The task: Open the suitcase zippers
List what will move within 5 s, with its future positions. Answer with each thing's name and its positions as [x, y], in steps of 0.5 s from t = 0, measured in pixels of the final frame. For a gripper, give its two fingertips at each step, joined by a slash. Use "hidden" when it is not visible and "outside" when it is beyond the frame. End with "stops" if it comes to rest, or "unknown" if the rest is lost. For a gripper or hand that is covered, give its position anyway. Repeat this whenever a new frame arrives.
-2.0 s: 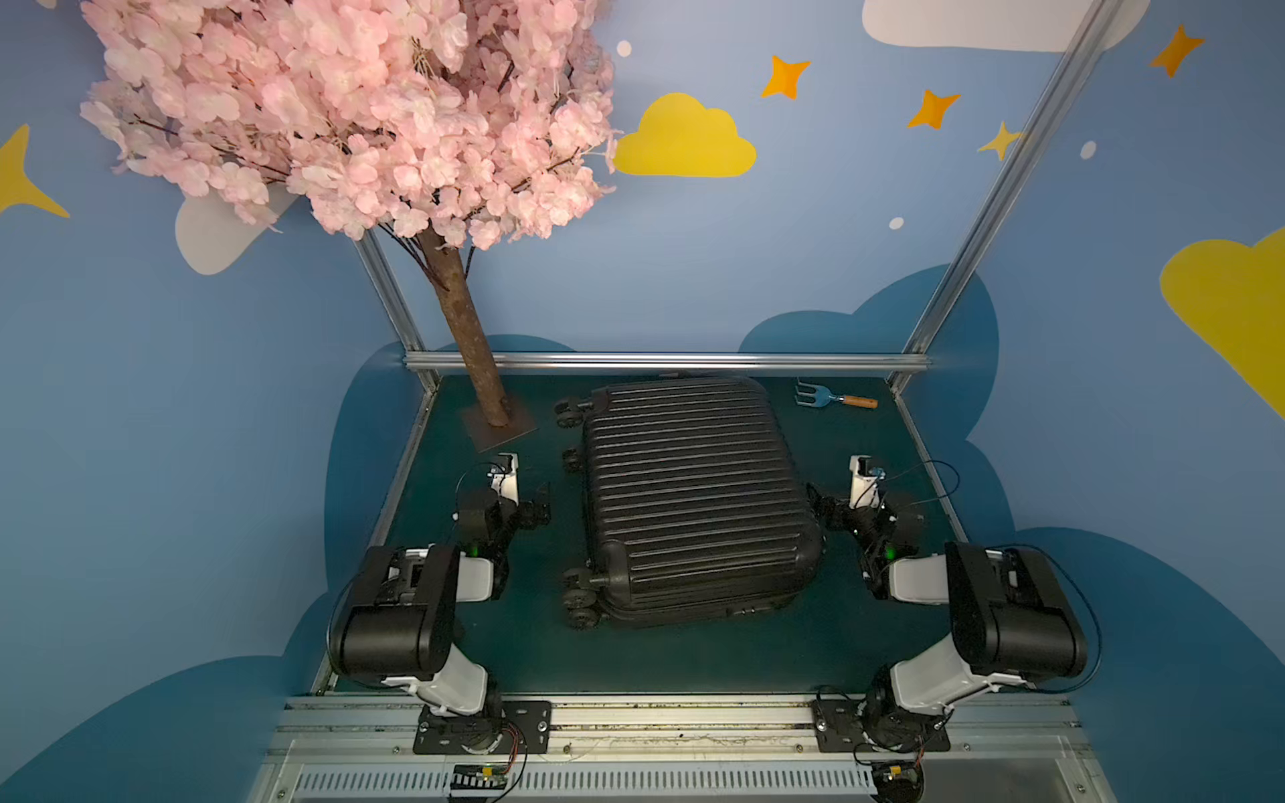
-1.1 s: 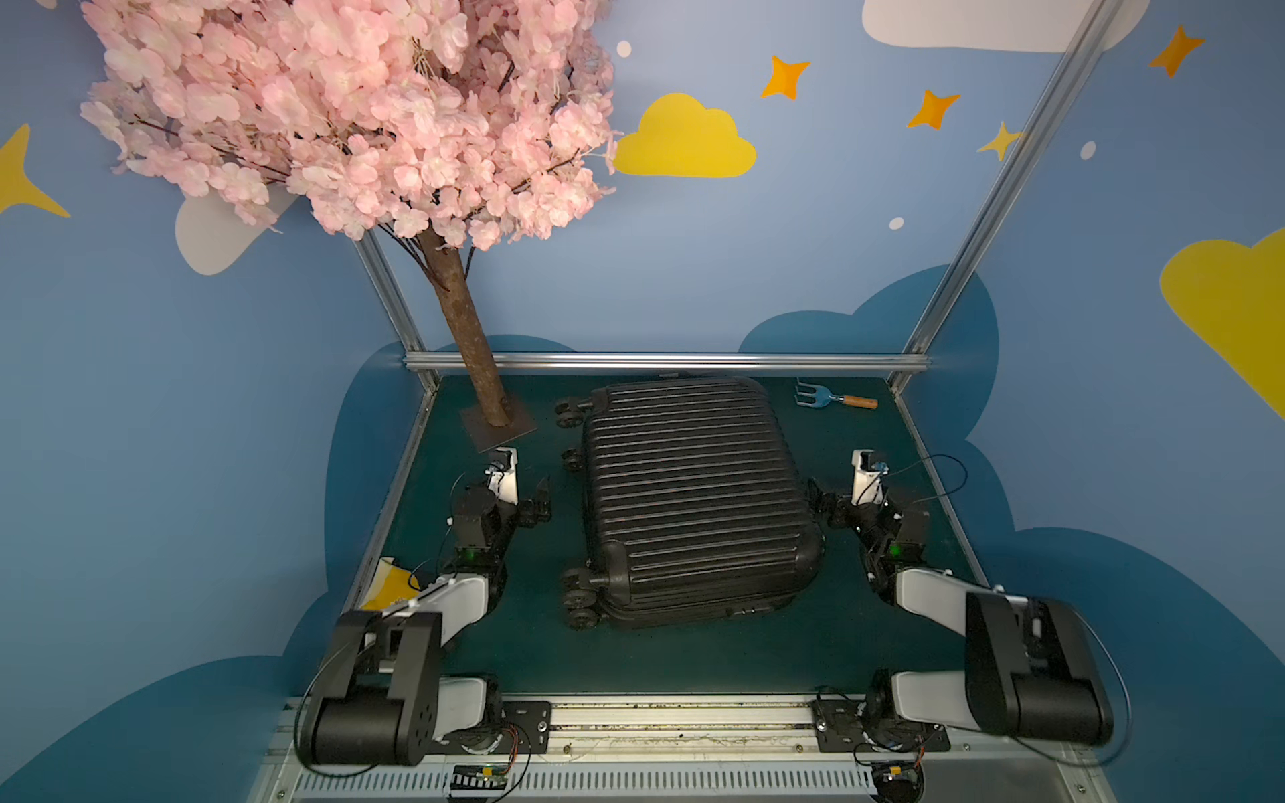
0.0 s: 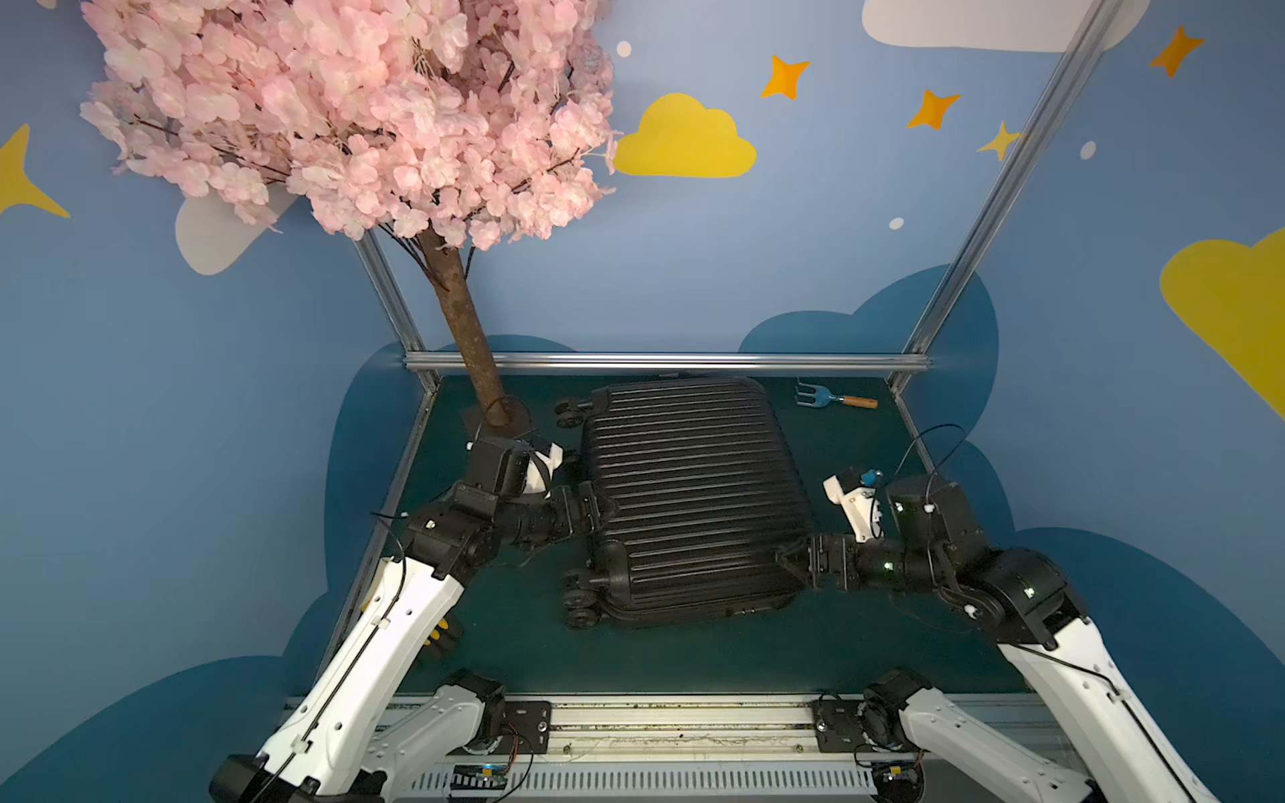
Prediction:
black ribbed suitcase: [695, 498] [699, 498] [718, 464] [713, 448] [713, 448] [715, 448] [727, 453] [736, 457] stops
left gripper: [592, 494]/[594, 528] [628, 488]/[628, 518] [645, 435]/[644, 463] [623, 507]/[623, 543] [613, 505]/[613, 541] [597, 466]/[597, 498] [632, 510]/[633, 540] [661, 543]/[668, 568] [680, 562]/[688, 585] [689, 560]/[699, 581] [691, 557]/[701, 577]
right gripper: [781, 548]/[785, 580] [719, 612]/[735, 640] [681, 537]/[690, 573] [678, 510]/[683, 545] [703, 525]/[712, 556] [720, 535]/[730, 567] [719, 536]/[729, 568] [728, 525]/[738, 560] [732, 522]/[748, 558] [728, 520]/[744, 556] [728, 534]/[743, 569]

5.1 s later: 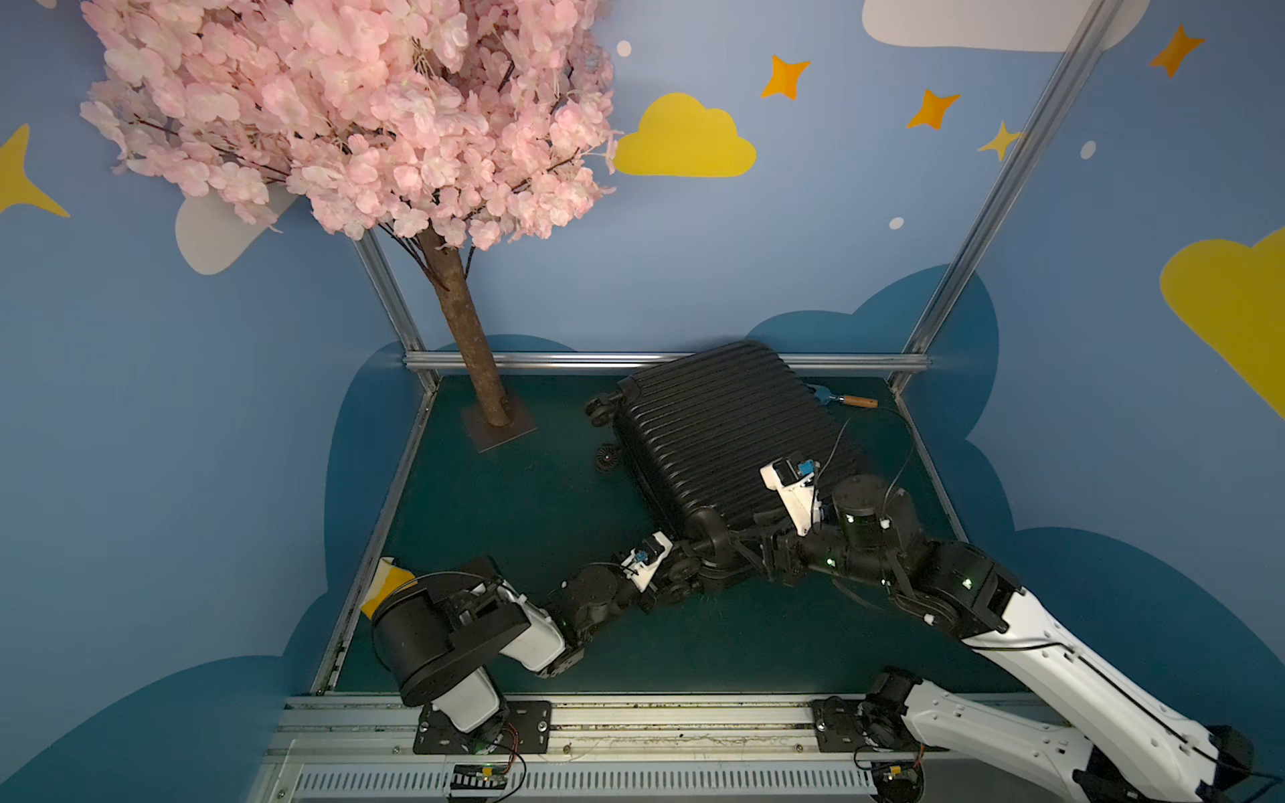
black ribbed suitcase: [739, 458] [741, 458] [740, 458] [737, 458] [737, 460] [730, 462] [716, 467] [702, 469] [699, 458] [707, 451] [717, 446]
left gripper: [691, 556]/[701, 576] [697, 560]/[707, 580] [692, 570]/[700, 586] [683, 572]/[691, 584] [692, 582]/[698, 594] [691, 588]/[697, 600] [683, 594]/[691, 606] [681, 593]/[689, 605] [663, 568]/[673, 576] [677, 561]/[687, 571] [692, 564]/[704, 581]
right gripper: [729, 538]/[743, 572] [715, 556]/[731, 588] [685, 560]/[701, 593] [671, 548]/[687, 582] [778, 497]/[781, 530] [829, 429]/[823, 458] [808, 420]/[806, 448] [786, 433]/[784, 463] [779, 440]/[777, 472] [742, 466]/[744, 499] [718, 502]/[724, 534]

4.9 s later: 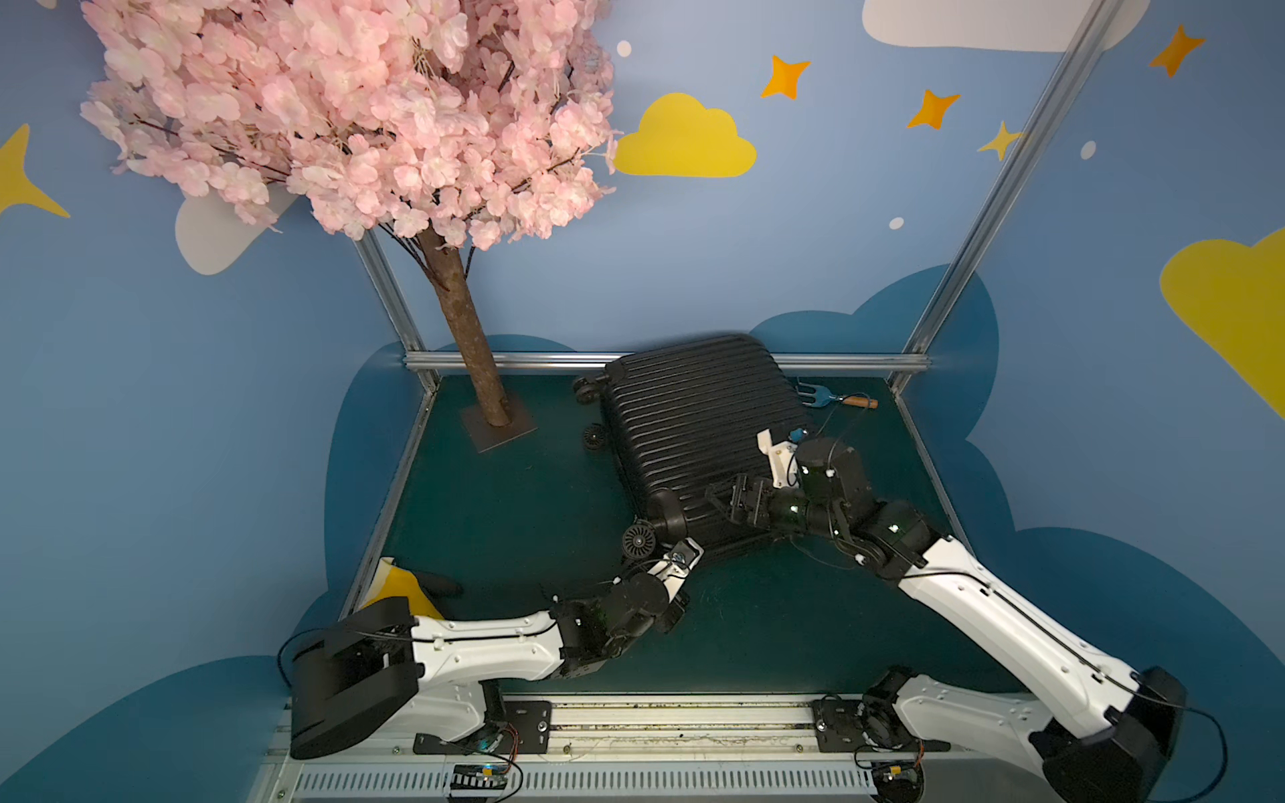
left gripper: [691, 556]/[701, 568] [672, 555]/[686, 583] [642, 526]/[654, 558] [637, 522]/[649, 555] [638, 520]/[650, 554] [640, 519]/[652, 554] [637, 517]/[649, 554] [633, 512]/[645, 552] [630, 507]/[643, 548] [630, 498]/[644, 544] [625, 492]/[639, 538]
right gripper: [709, 488]/[715, 520] [704, 535]/[713, 551] [667, 550]/[677, 546] stops

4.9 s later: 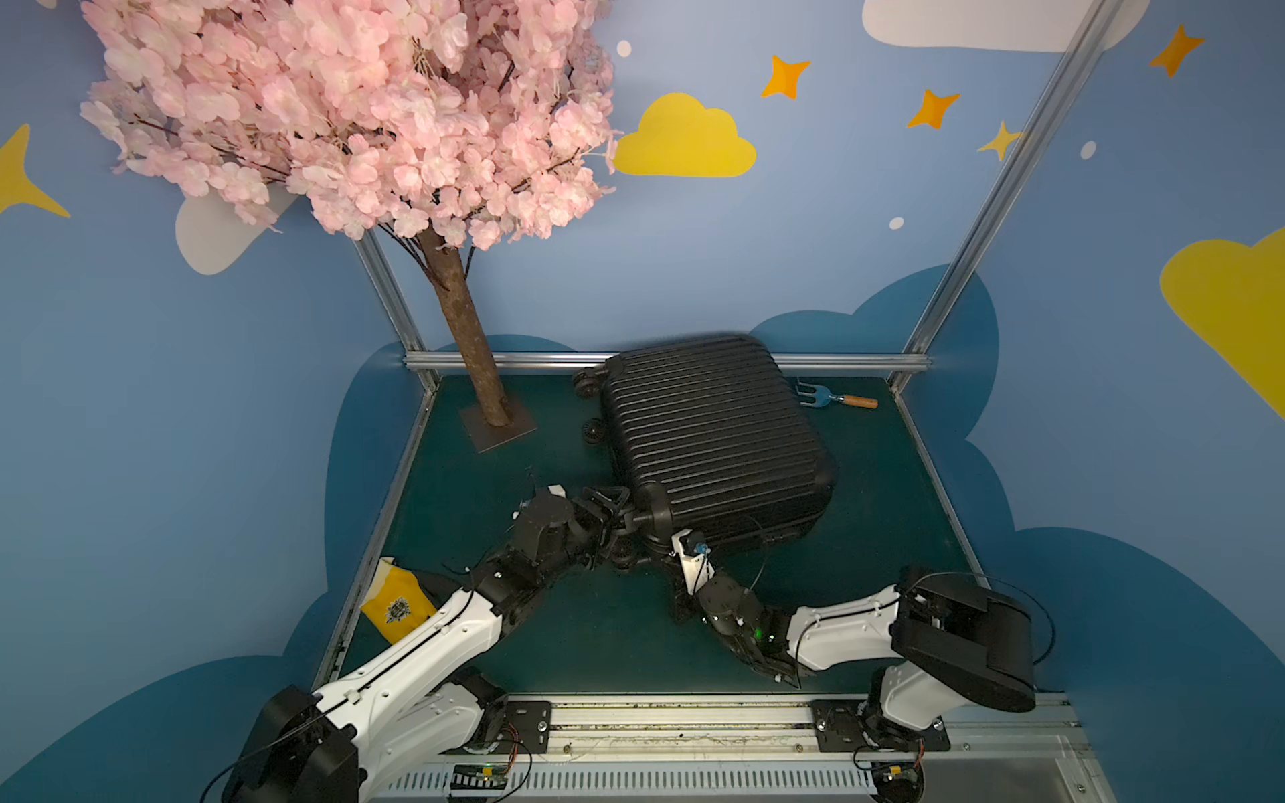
black ribbed suitcase: [715, 444] [713, 445] [705, 454] [686, 461] [674, 466] [673, 466] [673, 466] [671, 463] [675, 465] [682, 458] [692, 452]
left gripper: [626, 492]/[640, 538] [623, 492]/[635, 536] [610, 498]/[620, 538] [584, 504]/[593, 539] [567, 507]/[575, 539] [564, 506]/[572, 538] [564, 506]/[572, 538] [563, 504]/[571, 536] [567, 507]/[575, 539] [568, 470]/[574, 499] [571, 434]/[575, 460]
right gripper: [671, 552]/[681, 548] [672, 552]/[682, 548] [685, 558]/[695, 554] [747, 561]/[756, 553] [781, 559]/[791, 550] [750, 563]/[758, 555] [731, 566]/[739, 559] [728, 560]/[736, 554] [772, 553]/[780, 546] [774, 556]/[782, 548] [764, 563]/[772, 555]

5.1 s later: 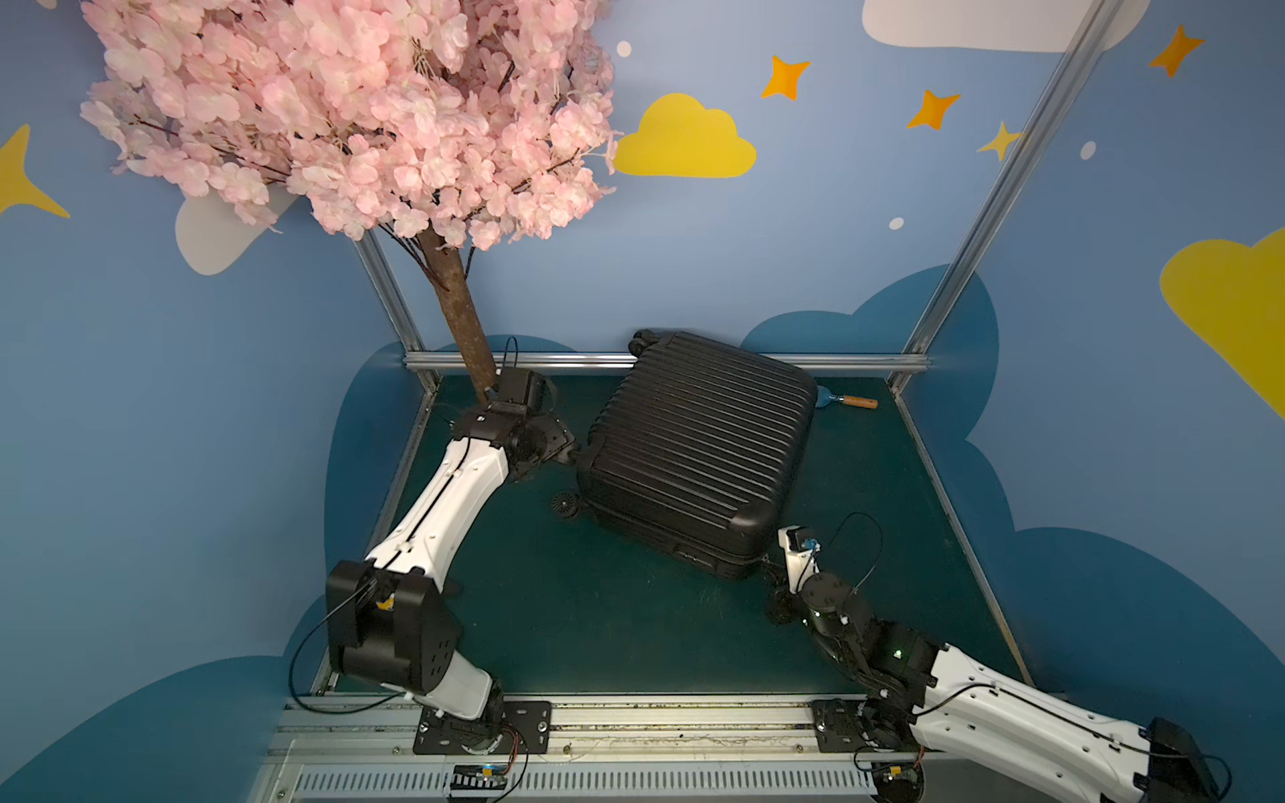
black ribbed suitcase: [695, 452] [699, 451] [706, 448] [709, 445] [713, 444] [720, 446] [728, 449] [723, 455] [708, 459] [697, 451] [683, 432]
left gripper: [572, 434]/[576, 460] [582, 473]/[587, 508] [607, 494]/[618, 514] [612, 493]/[624, 511] [620, 485]/[631, 505] [630, 471]/[640, 496] [629, 470]/[639, 496] [612, 470]/[622, 494] [592, 466]/[600, 492] [583, 449]/[589, 480] [578, 411]/[585, 447]
right gripper: [763, 564]/[771, 556] [757, 564]/[765, 556] [749, 562]/[757, 556] [737, 564]/[745, 558] [725, 564]/[733, 558] [725, 564]/[733, 558] [753, 562]/[761, 556] [781, 540]/[789, 532] [815, 510]/[823, 502] [815, 509]/[823, 490] [782, 522]/[789, 511]

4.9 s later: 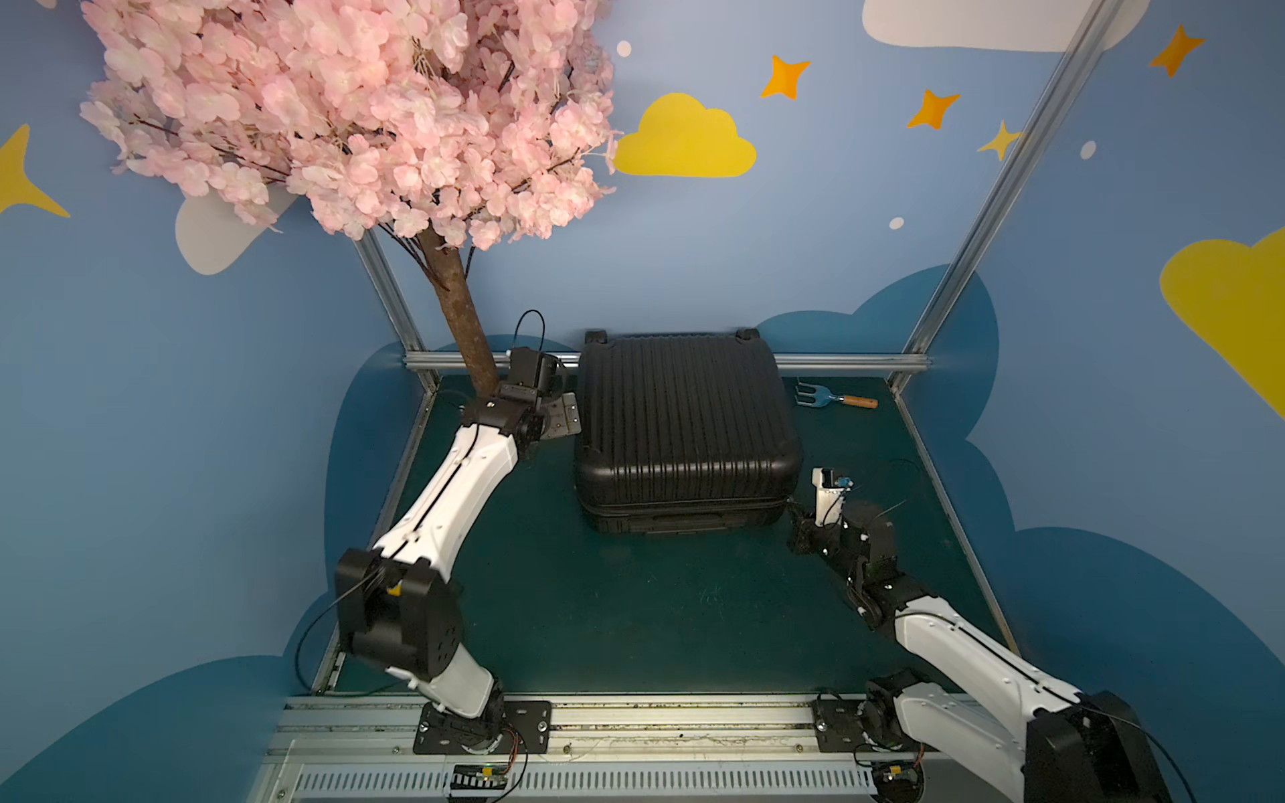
black ribbed suitcase: [685, 432] [672, 434] [669, 437] [666, 439] [662, 446] [656, 455] [655, 459] [676, 459] [678, 455] [667, 452] [667, 452]
left gripper: [574, 395]/[580, 432] [601, 491]/[613, 524] [632, 510]/[646, 527] [633, 515]/[647, 528] [610, 515]/[622, 531] [590, 520]/[602, 537] [577, 504]/[589, 527] [578, 464]/[587, 493] [565, 442]/[573, 472] [542, 448]/[554, 474] [528, 460]/[542, 482]
right gripper: [789, 520]/[795, 508] [745, 534]/[753, 526] [736, 541]/[744, 533] [733, 547]/[741, 539] [744, 552]/[752, 544] [759, 528]/[766, 513] [760, 518]/[767, 506] [775, 539]/[783, 531] [792, 560]/[802, 548] [745, 550]/[753, 542] [721, 548]/[729, 542]

